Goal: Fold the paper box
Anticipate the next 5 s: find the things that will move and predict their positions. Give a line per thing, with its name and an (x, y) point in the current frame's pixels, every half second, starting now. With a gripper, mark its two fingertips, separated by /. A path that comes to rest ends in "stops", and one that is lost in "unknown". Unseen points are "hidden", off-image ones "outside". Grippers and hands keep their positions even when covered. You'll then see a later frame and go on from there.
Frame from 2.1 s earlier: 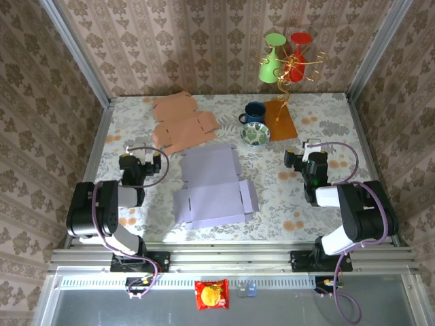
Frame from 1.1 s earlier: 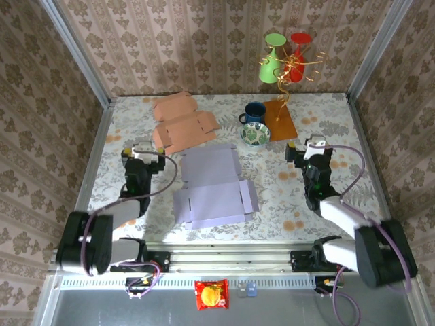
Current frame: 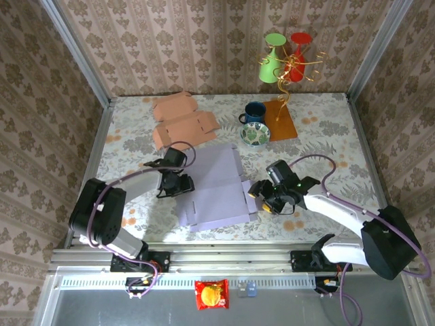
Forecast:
lavender paper box: (215, 189) (216, 188) (216, 187) (217, 186) (218, 184) (218, 182) (215, 176) (216, 171) (216, 166) (217, 159) (224, 151)
robot's left gripper: (183, 192)/(191, 190) (186, 191)/(193, 189) (188, 191)/(194, 189) (189, 191)/(194, 189) (189, 191)/(195, 189) (193, 190)/(202, 188) (211, 200)/(222, 214) (210, 197)/(219, 211) (215, 193)/(216, 195) (216, 187)/(216, 188) (224, 169)/(225, 170)
robot's right gripper: (252, 195)/(263, 206) (259, 203)/(268, 215) (256, 199)/(263, 210) (256, 197)/(260, 206) (259, 197)/(261, 200) (262, 197)/(263, 198) (258, 184)/(258, 184) (258, 180)/(258, 180) (258, 176)/(258, 176) (271, 153)/(276, 165) (242, 148)/(248, 161)

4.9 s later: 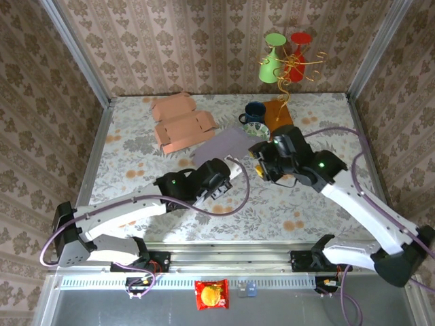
lavender paper box: (224, 151) (224, 150) (223, 151) (222, 151) (222, 151) (224, 153) (245, 170) (242, 177) (240, 183) (245, 183) (245, 183)
robot's left gripper: (223, 171)/(223, 172) (224, 166)/(224, 167) (223, 167)/(223, 167) (223, 167)/(223, 168) (222, 168)/(222, 168) (211, 152)/(222, 162) (162, 119)/(175, 119) (185, 128)/(192, 126) (187, 151)/(194, 149) (174, 165)/(181, 162) (183, 171)/(188, 170)
robot's right gripper: (251, 153)/(257, 166) (241, 146)/(245, 154) (241, 149)/(243, 154) (241, 154)/(242, 156) (240, 154)/(241, 156) (242, 153)/(242, 154) (260, 139)/(260, 140) (252, 151)/(252, 151) (242, 143)/(242, 144) (240, 149)/(241, 150) (241, 150)/(241, 151)

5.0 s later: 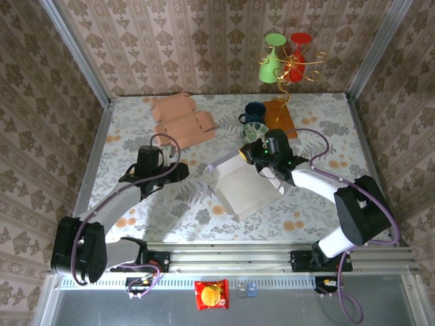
robot's left gripper: (183, 171)/(188, 170) (198, 172)/(203, 174) (207, 179)/(212, 182) (211, 179)/(214, 182) (215, 179)/(218, 181) (212, 173)/(216, 176) (210, 172)/(215, 175) (210, 171)/(215, 173) (209, 170)/(214, 172) (211, 169)/(213, 170) (212, 167)/(214, 168)

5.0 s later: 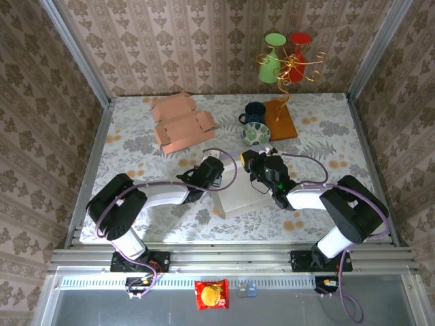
lavender paper box: (242, 181) (243, 177) (238, 177) (225, 180) (222, 179) (222, 178) (223, 178) (223, 178) (223, 177) stops
robot's left gripper: (212, 167)/(214, 168) (214, 165)/(215, 165) (206, 162)/(207, 162) (196, 162)/(196, 162) (196, 163)/(197, 163) (197, 160)/(198, 161) stops
robot's right gripper: (241, 153)/(241, 154) (247, 150)/(251, 162) (276, 149)/(284, 154) (269, 158)/(277, 157) (262, 144)/(269, 143) (252, 152)/(258, 152) (246, 155)/(252, 153) (243, 157)/(248, 154) (241, 156)/(246, 153) (242, 152)/(247, 150) (244, 149)/(245, 148)

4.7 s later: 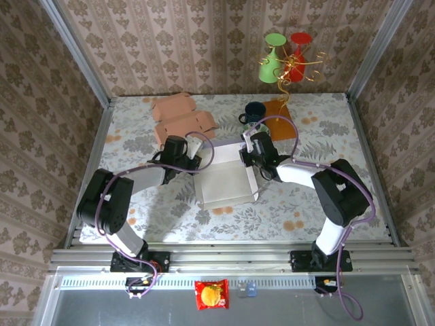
lavender paper box: (224, 175) (226, 175) (227, 176) (228, 177) (229, 176) (231, 177) (231, 179) (232, 179) (234, 181) (236, 183) (237, 184)
robot's left gripper: (198, 158)/(199, 159) (200, 158)/(201, 158) (203, 157)/(203, 158) (204, 157)/(205, 157) (205, 157)/(206, 157) (206, 157)/(207, 157) (207, 159)/(208, 159) (209, 159)/(210, 159) (210, 162)/(212, 163) (210, 163)/(214, 165) (211, 166)/(217, 170)
robot's right gripper: (242, 151)/(246, 150) (246, 149)/(246, 149) (248, 151)/(249, 151) (251, 154)/(251, 154) (251, 153)/(253, 153) (252, 153)/(253, 153) (253, 155)/(254, 155) stops

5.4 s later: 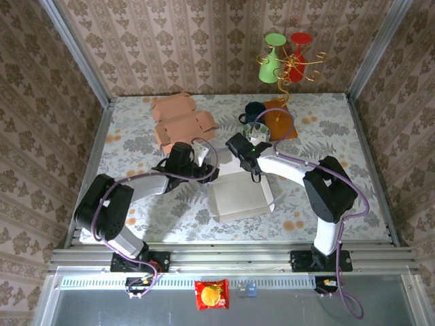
lavender paper box: (238, 185) (242, 187) (238, 183) (231, 177) (230, 177) (230, 176) (229, 174) stops
robot's left gripper: (211, 167)/(219, 171) (211, 173)/(219, 178) (208, 177)/(217, 182) (200, 178)/(206, 181) (185, 157)/(191, 159) (198, 154)/(202, 157) (205, 153)/(208, 155) (207, 151)/(211, 154) (203, 152)/(208, 154) (205, 152)/(209, 154) (207, 151)/(207, 151)

